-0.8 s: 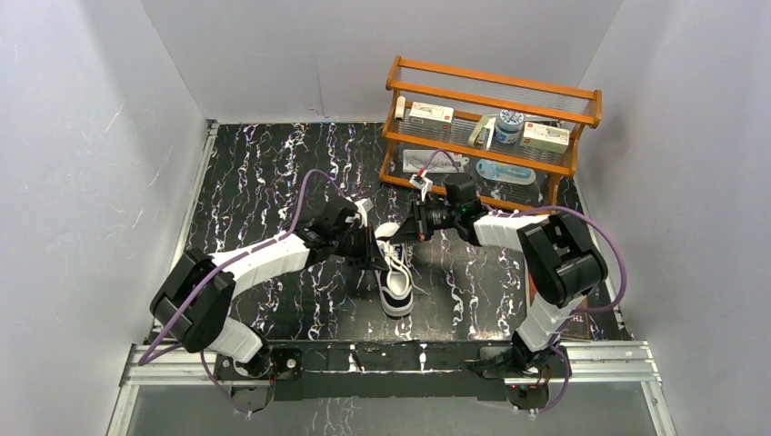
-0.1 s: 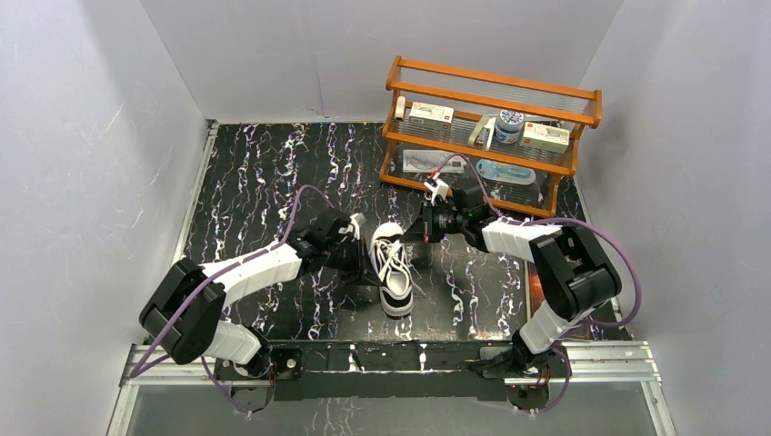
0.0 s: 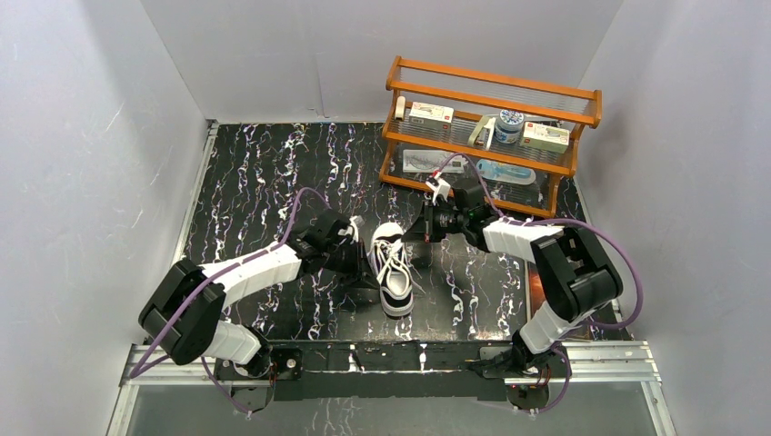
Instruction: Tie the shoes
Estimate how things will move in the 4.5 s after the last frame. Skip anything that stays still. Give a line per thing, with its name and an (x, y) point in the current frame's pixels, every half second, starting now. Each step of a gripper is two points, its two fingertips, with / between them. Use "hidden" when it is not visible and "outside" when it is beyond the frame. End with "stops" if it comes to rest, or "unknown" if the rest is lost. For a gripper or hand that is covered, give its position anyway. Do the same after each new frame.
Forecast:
robot's left gripper: (378, 286)/(379, 286) (370, 299)/(371, 298) (370, 300)/(371, 299) (371, 301)/(372, 301) (371, 301)/(372, 301) (366, 305)/(368, 305) (363, 309)/(364, 308) (362, 306)/(364, 305) (333, 268)/(365, 263) (266, 138)/(308, 135)
robot's right gripper: (403, 237)/(403, 237) (416, 238)/(416, 238) (411, 236)/(417, 236) (391, 249)/(401, 252) (385, 255)/(392, 257) (395, 245)/(395, 245) (402, 247)/(402, 247) (402, 245)/(403, 245) (425, 212)/(454, 208) (487, 159)/(529, 154)

